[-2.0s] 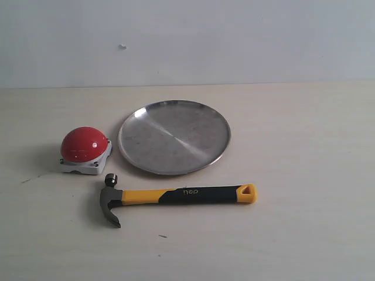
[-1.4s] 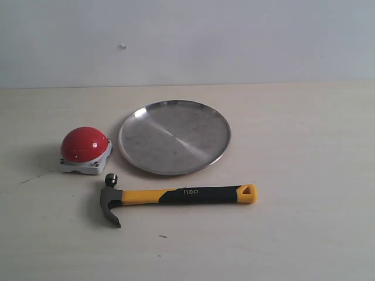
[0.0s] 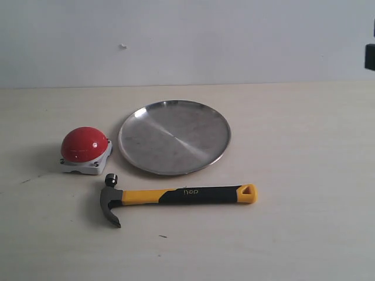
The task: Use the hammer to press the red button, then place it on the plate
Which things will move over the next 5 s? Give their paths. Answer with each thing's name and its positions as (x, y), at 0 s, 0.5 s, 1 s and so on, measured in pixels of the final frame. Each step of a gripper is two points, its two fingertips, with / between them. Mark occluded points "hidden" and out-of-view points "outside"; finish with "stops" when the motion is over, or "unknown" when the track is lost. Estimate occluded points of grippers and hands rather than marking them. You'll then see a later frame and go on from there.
yellow and black claw hammer: (173, 197) (173, 197) (173, 197) (174, 197) (174, 199) (171, 184) (112, 100) (127, 100) (98, 100) (93, 102) (92, 102)
robot's left gripper: outside outside outside outside outside outside outside outside outside (14, 114)/(50, 142) (87, 92)/(117, 115)
robot's right gripper: outside (260, 80)/(260, 80) (148, 163)/(156, 136) (133, 176)/(135, 147) (141, 186)/(142, 162) (138, 173)/(141, 159) (70, 30)/(90, 21) (107, 16)/(129, 16) outside/(99, 2) (70, 3)/(94, 7) (69, 1)/(93, 5)

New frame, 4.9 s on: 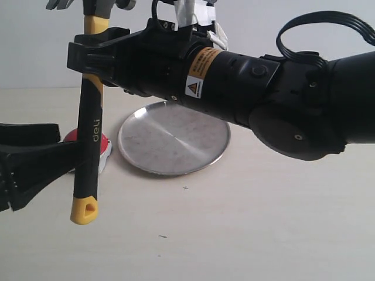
yellow and black claw hammer: (91, 102) (92, 102) (94, 101) (101, 109) (67, 104) (16, 119) (16, 143) (18, 149) (30, 124) (45, 137) (73, 133)
red dome button on grey base: (86, 150) (86, 150) (86, 150) (86, 150) (86, 150) (86, 150) (86, 150) (86, 150) (79, 153) (63, 158) (57, 160)
robot's left gripper: (69, 94)/(98, 116) (119, 93)/(151, 112) (134, 104)/(146, 111) (130, 105)/(142, 111) (89, 90)/(104, 94) (27, 114)/(44, 117) (23, 137)/(41, 140) (30, 159)/(47, 162) (32, 112)/(50, 113) (67, 164)/(82, 166) (78, 98)/(93, 99)
robot's right gripper: (69, 1)/(93, 5) outside/(94, 5) (73, 3)/(96, 8) (79, 29)/(122, 35) (133, 87)/(175, 78) (217, 110)/(218, 109) (293, 171)/(294, 171) (302, 202)/(302, 201) stops

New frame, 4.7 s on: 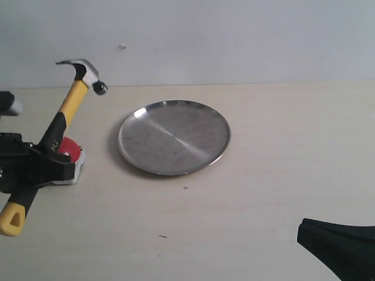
yellow and black claw hammer: (52, 142) (87, 128) (123, 114) (159, 101) (159, 113) (162, 120) (164, 123) (166, 127) (169, 131) stops
round steel plate: (174, 138) (174, 138) (174, 138) (174, 138) (174, 138) (173, 138) (171, 139) (169, 140) (168, 142) stops
robot's left gripper: (69, 129)/(84, 131) (93, 90)/(108, 91) (132, 93)/(145, 93) (182, 86)/(192, 84) (182, 99)/(190, 94) (187, 103)/(194, 96) (179, 106)/(188, 102) (183, 105)/(193, 102) (177, 104)/(199, 98) (186, 50)/(187, 50) (16, 21)/(16, 21)

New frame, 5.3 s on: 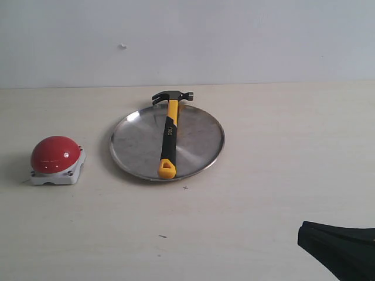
robot's right gripper: (302, 204)/(302, 204) (302, 204)/(302, 204) (302, 204)/(302, 204) (302, 205)/(302, 204) (302, 205)/(302, 204) outside outside outside stops

